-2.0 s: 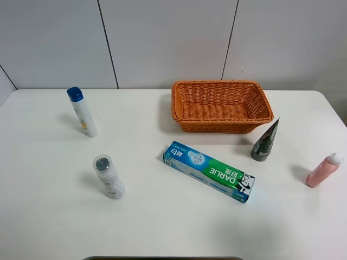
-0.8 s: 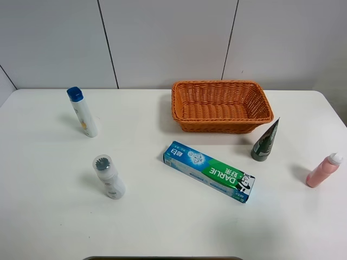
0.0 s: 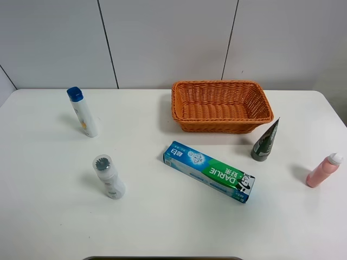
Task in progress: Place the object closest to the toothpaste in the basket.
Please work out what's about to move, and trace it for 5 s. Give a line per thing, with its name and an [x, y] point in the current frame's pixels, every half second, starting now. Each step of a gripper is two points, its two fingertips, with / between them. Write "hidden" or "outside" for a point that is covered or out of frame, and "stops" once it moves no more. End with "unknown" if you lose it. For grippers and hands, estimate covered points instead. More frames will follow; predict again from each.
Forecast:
black robot gripper: outside outside [291, 94]/[341, 112] [274, 105]/[319, 121] [260, 124]/[301, 138] [255, 134]/[293, 147] [251, 135]/[289, 149] [257, 138]/[280, 147] [265, 140]/[272, 144] [265, 140]/[272, 144] [267, 137]/[274, 140]

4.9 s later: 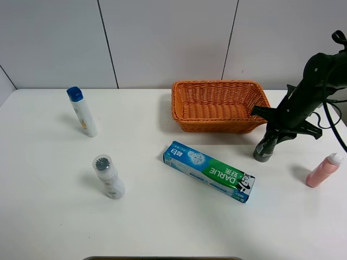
black cosmetic tube: [268, 144] [276, 128] [285, 112] [279, 86] [267, 64] [243, 66] [226, 90] [223, 100] [222, 103] [220, 102] [219, 101]
black robot gripper: [265, 140]/[272, 144] [273, 125]/[281, 129] [281, 109]/[289, 113] [275, 81]/[284, 85] [263, 58]/[272, 61] [239, 61]/[247, 64] [222, 87]/[230, 89] [220, 98]/[227, 101] [216, 101]/[230, 103] [212, 101]/[235, 102] [207, 101]/[239, 102]

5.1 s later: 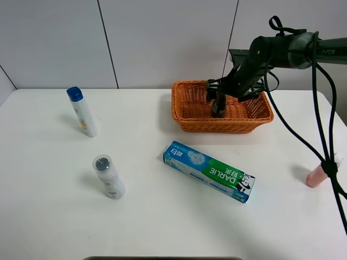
black robot gripper: [207, 101]/[239, 101] [207, 101]/[239, 101] [213, 87]/[246, 87] [229, 46]/[271, 46] [246, 24]/[294, 23] outside outside outside outside outside outside

